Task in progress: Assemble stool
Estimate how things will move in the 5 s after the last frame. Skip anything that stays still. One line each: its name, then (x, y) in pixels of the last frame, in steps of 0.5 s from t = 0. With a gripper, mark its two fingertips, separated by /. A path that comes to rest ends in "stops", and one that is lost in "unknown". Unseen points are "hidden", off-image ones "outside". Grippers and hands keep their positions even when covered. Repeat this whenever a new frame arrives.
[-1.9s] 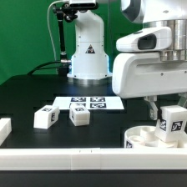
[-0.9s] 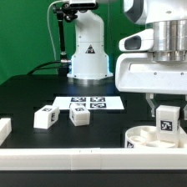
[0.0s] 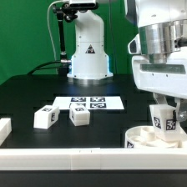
gripper: (167, 116)/(179, 119) (169, 116)/(176, 120) (172, 116)/(174, 121) (176, 116)/(174, 121) (179, 98)/(181, 105) (176, 97)/outside (169, 95)/outside (166, 99)/outside (164, 105)/outside (166, 106)/outside (171, 109)/(183, 101)

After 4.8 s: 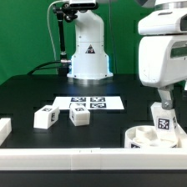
white tagged stool leg: (165, 123) (165, 123) (165, 123) (164, 123) (164, 123) (167, 123) (170, 123) (171, 123) (173, 123) (175, 123) (176, 124)
gripper: (171, 108)/outside (167, 112)/(179, 104) (163, 116)/(176, 107) (166, 114)/(173, 109) (165, 114)/(174, 110) (162, 114)/(177, 111) (162, 112)/(181, 112) (163, 111)/(181, 113) (166, 110)/(180, 114) (170, 109)/(179, 114) (173, 110)/(174, 115)

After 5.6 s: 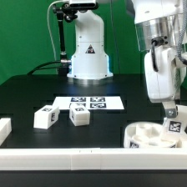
gripper: (176, 110)/(173, 115) (160, 104)/(165, 115) (138, 104)/(147, 113) (130, 104)/(144, 113) (109, 106)/(124, 114) (98, 107)/(126, 113) (91, 109)/(124, 110) (66, 111)/(99, 110) (63, 113)/(95, 112) (65, 115)/(95, 114) (69, 116)/(98, 114)

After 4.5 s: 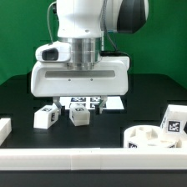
white tagged stool leg: (79, 115) (79, 115) (79, 115) (79, 115) (79, 115) (79, 115) hidden hidden hidden hidden (90, 91)
gripper: (65, 115)/(95, 114) (69, 116)/(98, 114) (70, 118)/(98, 116) (66, 119)/(94, 116) (65, 115)/(92, 113) (66, 115)/(93, 112) (65, 118)/(92, 116) (68, 119)/(90, 117) (70, 118)/(84, 117) (77, 101)/(91, 100) (81, 94)/(96, 93)

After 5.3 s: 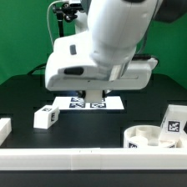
white tagged stool leg: (174, 124) (174, 124) (174, 124) (174, 124) (174, 124) (174, 124) (174, 124) (173, 124) (171, 124) (169, 124) (169, 124)
white tagged stool leg: (94, 91) (106, 97) (105, 101) (114, 105) (117, 106) (137, 111) (141, 113) (143, 115) (139, 118) (137, 119) (136, 119)
round white stool seat: (150, 140) (150, 140) (150, 140) (150, 140) (150, 140) (150, 140) (150, 140) (150, 140) (148, 140) (145, 140) (145, 140)
gripper: (83, 97)/(98, 97) (97, 97)/(114, 96) (93, 101)/(111, 101) (104, 97)/(122, 97) (106, 93)/(125, 93) (127, 103)/(146, 102) (135, 104)/(154, 103) (134, 107)/(153, 106) (129, 111)/(148, 111) (129, 111)/(147, 111) (120, 109)/(155, 109)

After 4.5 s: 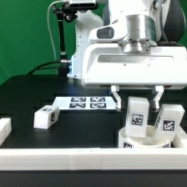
white tagged stool leg: (169, 124) (169, 124) (169, 124) (169, 124) (169, 124) (169, 124) (169, 124) (169, 124) (167, 124) (170, 124) (172, 126)
white tagged stool leg: (137, 119) (136, 119) (135, 119) (134, 120) (134, 120) (134, 120) (134, 120) (134, 120) (133, 119) (135, 119) (138, 120)
round white stool seat: (145, 140) (145, 140) (145, 140) (145, 140) (145, 140) (145, 140) (145, 140) (145, 140) (144, 140) (147, 140) (150, 141)
gripper: (129, 111)/(147, 111) (120, 109)/(155, 109) (117, 97)/(154, 95) (118, 99)/(155, 98) (119, 101)/(155, 98) (114, 104)/(150, 104) (116, 105)/(152, 106) (117, 113)/(149, 113) (123, 114)/(142, 114) (125, 113)/(143, 115) (128, 113)/(140, 117)

